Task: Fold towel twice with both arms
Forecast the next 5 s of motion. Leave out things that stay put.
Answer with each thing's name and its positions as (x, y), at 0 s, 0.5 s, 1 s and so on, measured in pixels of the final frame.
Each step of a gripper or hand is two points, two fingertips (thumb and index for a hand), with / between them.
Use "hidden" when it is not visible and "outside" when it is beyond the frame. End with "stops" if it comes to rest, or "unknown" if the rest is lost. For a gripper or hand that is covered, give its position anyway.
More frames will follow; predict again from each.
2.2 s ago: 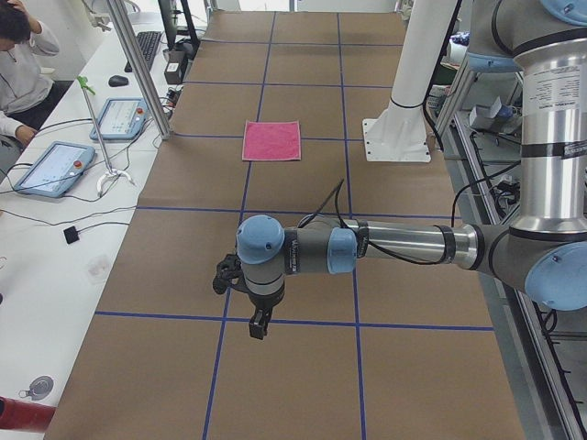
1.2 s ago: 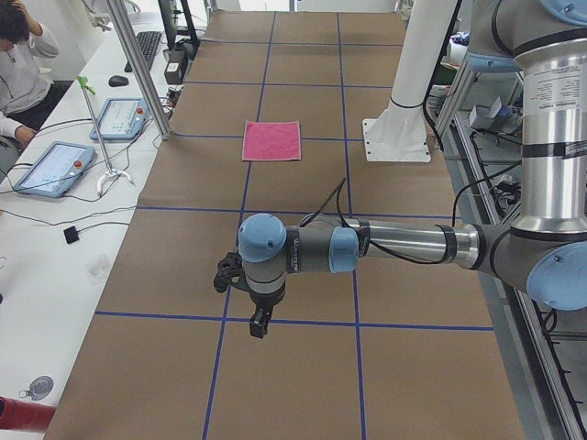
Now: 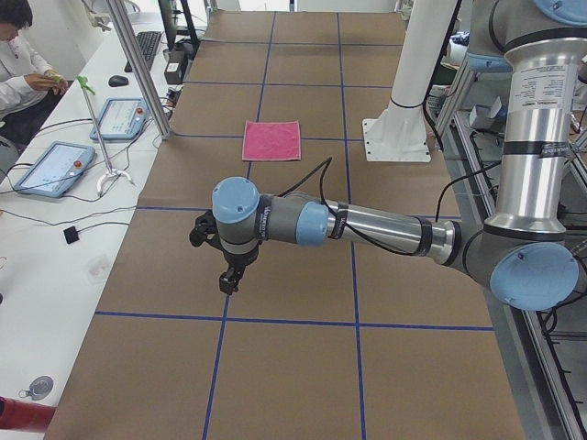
hand on the left: (53, 80)/(59, 86) (43, 71)/(49, 78) outside outside outside outside (13, 52)/(18, 57) (13, 53)/(18, 58) (14, 55)/(19, 59) (22, 59)/(28, 64) (31, 63)/(37, 68)
hand on the right: (59, 78)/(64, 88) (44, 67)/(51, 75) (42, 70)/(50, 76) (41, 74)/(50, 80) (42, 72)/(50, 78) (42, 70)/(50, 76) (42, 69)/(50, 75) stops
robot's left gripper: (235, 288)/(252, 259) (235, 260)/(249, 233) (245, 226)/(252, 201) (252, 199)/(254, 175) (264, 180)/(262, 159) (276, 171)/(273, 151) (278, 171)/(275, 151) (279, 171)/(275, 151) (279, 170)/(275, 150) (279, 170)/(275, 150) (284, 168)/(280, 148)
robot's right gripper: (294, 4)/outside (289, 17)/(290, 12) (283, 38)/(287, 34) (281, 63)/(288, 60) (288, 90)/(298, 86) (292, 108)/(304, 104) (291, 119)/(301, 116) (293, 123)/(302, 120) (295, 124)/(302, 122) (298, 122)/(298, 122) (294, 119)/(294, 119)

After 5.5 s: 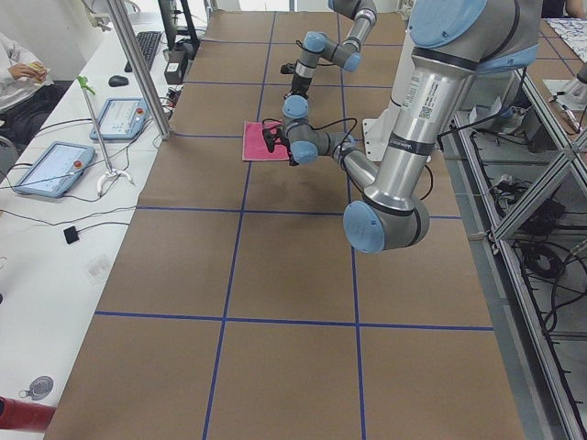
hand on the left: (39, 66)/(46, 72) (39, 67)/(46, 72) (39, 68)/(45, 73) (34, 66)/(40, 71) (17, 55)/(22, 61) (6, 49)/(11, 54) outside outside outside outside outside
robot's left gripper: (291, 163)/(284, 144) (293, 161)/(282, 143) (293, 157)/(280, 141) (296, 155)/(282, 140) (298, 154)/(283, 140) (301, 153)/(285, 140) (305, 150)/(289, 137) (304, 148)/(288, 136) (304, 146)/(287, 134) stops
robot's right gripper: (291, 115)/(291, 115) (289, 113)/(289, 113) (287, 112)/(287, 112) (285, 111)/(285, 111) (283, 109)/(283, 109) (282, 108)/(282, 108) (279, 107)/(279, 107) stops

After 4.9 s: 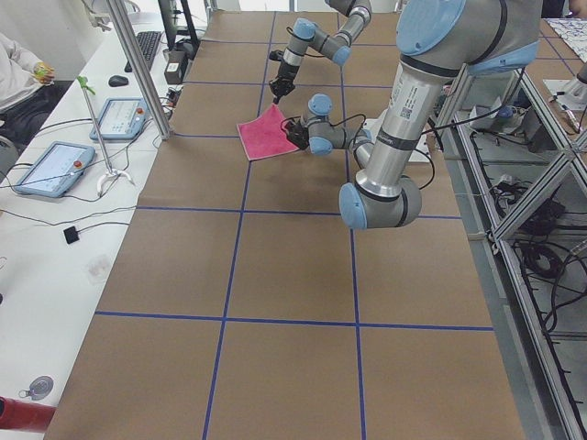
hand on the left: outside outside outside (23, 63)/(28, 67) (22, 63)/(28, 68) (21, 64)/(27, 68) (22, 65)/(28, 70) (25, 68)/(31, 73) stops

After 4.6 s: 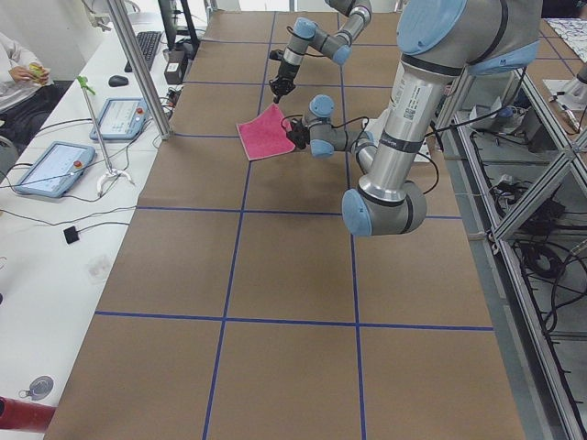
robot's left gripper: (302, 140)/(297, 136) (301, 139)/(299, 137) (303, 139)/(303, 139) (302, 138)/(302, 138) (300, 136)/(300, 136) (297, 137)/(297, 137) (294, 137)/(294, 137) (287, 137)/(287, 137) (281, 134)/(281, 134) (276, 131)/(276, 131) (272, 133)/(272, 133)
robot's right gripper: (276, 103)/(276, 103) (276, 103)/(276, 103) (276, 103)/(276, 103) (279, 105)/(279, 105) (292, 110)/(293, 110) (304, 112)/(304, 112) (304, 112)/(304, 112) (297, 109)/(298, 109) (292, 106)/(292, 106) (287, 103)/(287, 103) (282, 104)/(282, 104)

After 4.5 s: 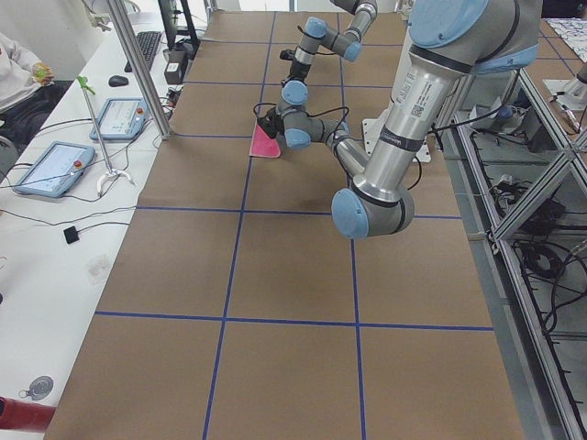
robot's left gripper: (276, 131)/(276, 131) (272, 133)/(272, 133) (269, 136)/(269, 136) (268, 138)/(267, 138) (266, 138)/(266, 138) (263, 140)/(263, 140) (259, 142)/(259, 142) (256, 142)/(256, 142) (255, 145)/(255, 145) (254, 145)/(254, 145) (253, 148)/(241, 137)
robot's right gripper: (287, 103)/(287, 103) (281, 104)/(282, 104) (279, 105)/(279, 105) (278, 106)/(278, 106) (276, 106)/(276, 106) (272, 108)/(272, 108) (270, 108)/(270, 108) (268, 109)/(268, 109) (267, 112)/(267, 112) (266, 112)/(266, 112) (257, 107)/(264, 107)

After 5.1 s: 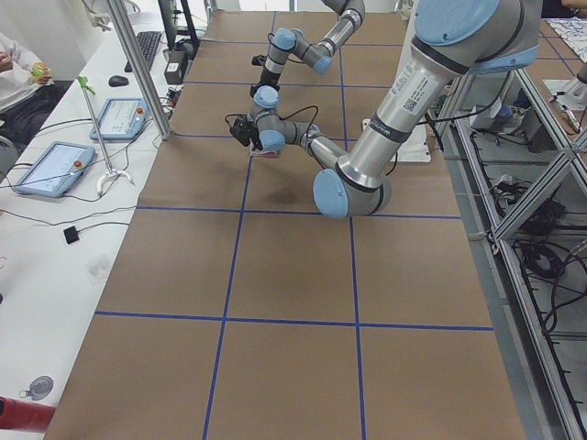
hand on the left: (6, 53)/(11, 59) (16, 60)/(21, 65) (25, 67)/(32, 71) (28, 68)/(35, 73) (30, 68)/(37, 73) (29, 68)/(37, 73) (28, 68)/(35, 73) (27, 68)/(34, 72) outside outside outside
robot's left gripper: (253, 148)/(240, 136) (261, 147)/(246, 131) (269, 152)/(257, 136) (278, 157)/(267, 140) (280, 158)/(271, 143) (277, 155)/(274, 148) (277, 156)/(273, 150) (277, 155)/(274, 150) (276, 153)/(274, 150) (274, 150)/(274, 150) (277, 160)/(277, 159)
robot's right gripper: (255, 106)/(265, 106) (252, 101)/(266, 98) (255, 92)/(265, 85) (256, 75)/(262, 67) (256, 62)/(259, 53) stops

